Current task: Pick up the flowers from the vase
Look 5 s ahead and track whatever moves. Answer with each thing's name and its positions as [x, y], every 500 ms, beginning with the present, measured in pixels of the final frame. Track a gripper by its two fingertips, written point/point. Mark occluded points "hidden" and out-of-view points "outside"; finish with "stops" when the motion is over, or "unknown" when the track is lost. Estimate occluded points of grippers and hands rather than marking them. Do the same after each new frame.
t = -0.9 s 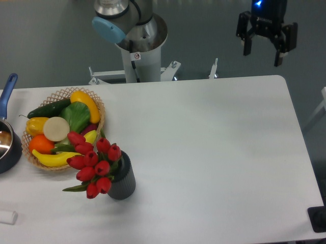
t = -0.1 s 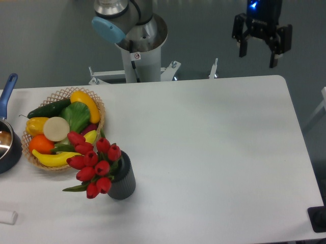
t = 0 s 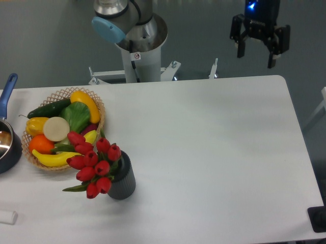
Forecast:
red tulip bouquet: [95, 165] [95, 164] [112, 148] [112, 148] [112, 148] [112, 148] [112, 148] [111, 149] [111, 151] [110, 154] [109, 149]
dark grey ribbed vase: [117, 174] [118, 174] [129, 161] stops
gripper: [269, 66]/[241, 57] [257, 78]/[226, 70] [235, 93]/[205, 83] [205, 116]/[178, 101] [175, 137]/[151, 119] [153, 145]/[131, 125] [142, 156]/[121, 135] [136, 158]/[115, 137] [134, 163]/[113, 141] [127, 161]/[115, 148] [125, 159]/[116, 149]

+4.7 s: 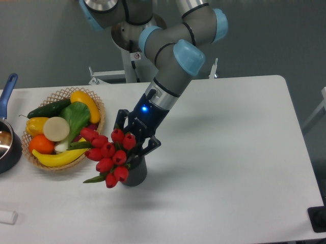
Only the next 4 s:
red tulip bouquet: [110, 155] [109, 146] [111, 136] [120, 124] [128, 115] [141, 107] [179, 102] [232, 107] [246, 120]
gripper: [126, 161]/[115, 149] [125, 156]/[115, 147] [123, 143]/[112, 133] [129, 133]/[115, 124] [135, 125]/[120, 115] [143, 119]/[127, 110] [181, 114]/[164, 107] [238, 119]/[220, 113] [252, 131]/[235, 126]

